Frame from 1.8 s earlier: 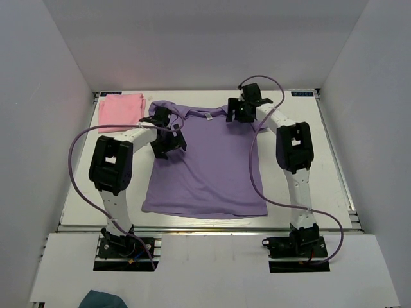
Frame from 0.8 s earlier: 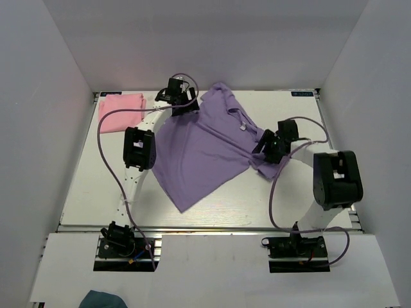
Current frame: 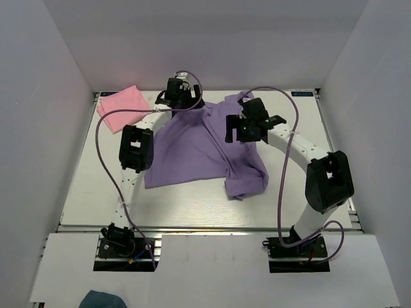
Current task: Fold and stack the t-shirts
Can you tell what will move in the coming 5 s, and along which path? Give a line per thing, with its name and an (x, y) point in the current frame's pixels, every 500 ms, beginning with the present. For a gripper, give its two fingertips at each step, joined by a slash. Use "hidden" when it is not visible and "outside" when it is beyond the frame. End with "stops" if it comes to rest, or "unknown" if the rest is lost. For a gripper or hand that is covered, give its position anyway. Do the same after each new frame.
robot's left gripper: (188, 105)/(203, 103) (169, 108)/(186, 106) (159, 118)/(176, 115) (155, 120)/(172, 116) (159, 114)/(176, 111) (165, 113)/(182, 112) (163, 152)/(181, 150) (157, 158)/(175, 154) (155, 158)/(173, 154) stops
robot's right gripper: (227, 140)/(245, 139) (232, 116)/(249, 115) (244, 120)/(251, 119) (264, 119)/(264, 119) (285, 116)/(295, 117) (263, 124)/(281, 123) (259, 157)/(278, 154) (275, 157)/(294, 160) (296, 159)/(316, 168) (262, 162)/(281, 163) (267, 149)/(286, 151)

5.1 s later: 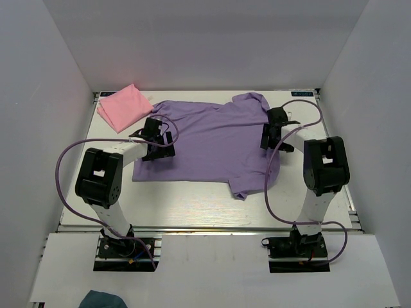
purple t-shirt: (210, 142) (213, 144) (211, 144) (211, 144) (211, 146) (214, 151) stops
folded pink t-shirt: (124, 108) (124, 108) (124, 108) (124, 108) (124, 108) (124, 108) (124, 108) (125, 108) (122, 108) (116, 107) (116, 107)
robot's left gripper: (153, 159)/(171, 156) (150, 160)/(169, 157) (149, 161)/(168, 158) (149, 161)/(168, 157) (148, 162)/(166, 158) (149, 162)/(168, 159) (147, 138)/(167, 134) (118, 127)/(134, 118) (113, 125)/(127, 115) (98, 119)/(113, 112) (95, 102)/(111, 96)
robot's right gripper: (269, 148)/(287, 151) (293, 156)/(312, 162) (258, 148)/(275, 149) (238, 188)/(253, 189) (253, 182)/(268, 192) (284, 185)/(302, 197) (271, 152)/(289, 158) (267, 136)/(285, 140) (268, 138)/(287, 142) (270, 140)/(288, 144) (267, 138)/(286, 141)

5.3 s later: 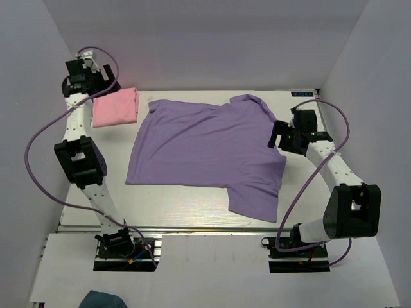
purple t-shirt: (214, 151) (214, 151) (214, 151) (214, 151) (214, 151) (214, 151) (212, 152) (211, 153) (211, 148) (211, 142) (209, 138)
robot's left gripper: (103, 92)/(120, 87) (127, 159)/(145, 149) (123, 196)/(140, 183) (128, 185)/(134, 179) (133, 177)/(133, 177) (132, 181)/(132, 181) (136, 186)/(136, 186) (130, 188)/(130, 188) (136, 169)/(136, 169) (137, 146)/(137, 146) (136, 138)/(136, 138)
robot's right gripper: (269, 145)/(287, 149) (264, 179)/(283, 186) (260, 195)/(280, 202) (256, 204)/(276, 210) (253, 212)/(274, 215) (254, 216)/(271, 218) (258, 215)/(258, 215) (261, 214)/(261, 214) (254, 180)/(254, 180) (261, 148)/(261, 148) (261, 135)/(261, 135)

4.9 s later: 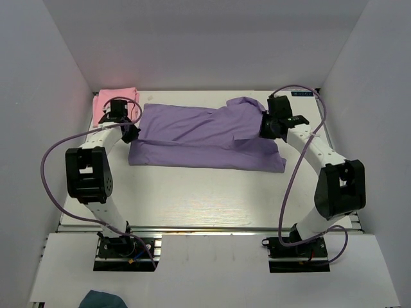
purple t-shirt: (209, 138) (209, 137) (209, 137) (209, 137) (209, 142) (210, 157) (210, 164) stops
robot's left gripper: (136, 138)/(136, 138) (137, 138)/(141, 135) (125, 137)/(141, 126) (143, 152)/(158, 142) (143, 157)/(159, 148) (139, 188)/(156, 177) (131, 160)/(148, 148) (134, 140)/(150, 131) (135, 134)/(149, 127) (143, 130)/(143, 130) (144, 132)/(144, 132)
robot's right gripper: (262, 135)/(262, 135) (258, 129)/(259, 129) (248, 122)/(265, 126) (252, 158)/(268, 162) (255, 157)/(271, 163) (264, 180)/(280, 189) (266, 145)/(284, 151) (252, 107)/(269, 109) (245, 113)/(258, 114) (243, 114)/(243, 114) (239, 104)/(253, 103)

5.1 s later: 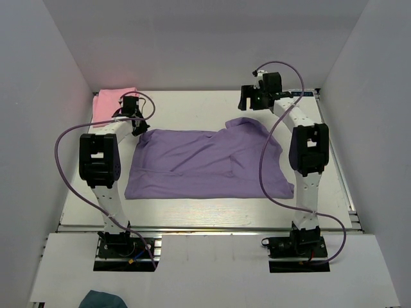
robot's left gripper: (144, 131)/(144, 131) (144, 131)/(144, 131) (143, 129)/(143, 129) (140, 123)/(140, 123) (138, 132)/(138, 132) (129, 142)/(129, 142) (129, 164)/(129, 164) (120, 186)/(135, 172) (128, 162)/(144, 149) (138, 167)/(155, 157) (136, 168)/(153, 158)
robot's right gripper: (239, 107)/(255, 106) (244, 120)/(250, 120) (247, 118)/(247, 118) (256, 96)/(256, 96) (260, 113)/(260, 113) (271, 120)/(271, 120) (274, 136)/(274, 136) (270, 160)/(289, 163) (260, 134)/(277, 135) (270, 139)/(270, 139) (278, 147)/(278, 147)

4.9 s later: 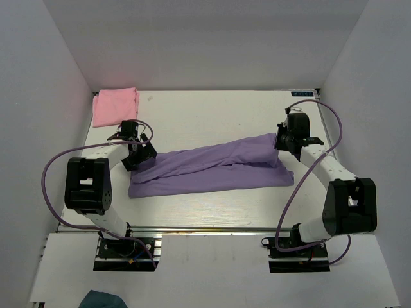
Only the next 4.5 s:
purple t-shirt: (215, 168) (213, 169) (211, 170) (211, 170) (214, 166) (216, 161) (215, 163) (214, 166) (223, 158) (241, 141)
robot's left gripper: (137, 168)/(153, 158) (134, 169)/(151, 159) (133, 171)/(150, 161) (133, 177)/(150, 167) (147, 188)/(165, 180) (159, 217)/(180, 214) (160, 175)/(181, 174) (161, 155)/(182, 153) (163, 160)/(184, 158) (174, 162)/(193, 163)
robot's right gripper: (277, 144)/(277, 144) (281, 169)/(281, 169) (270, 169)/(286, 173) (252, 157)/(266, 161) (247, 130)/(260, 135) (241, 114)/(252, 119) (241, 109)/(256, 112) (224, 131)/(242, 134) (234, 125)/(251, 129) (250, 114)/(267, 115)

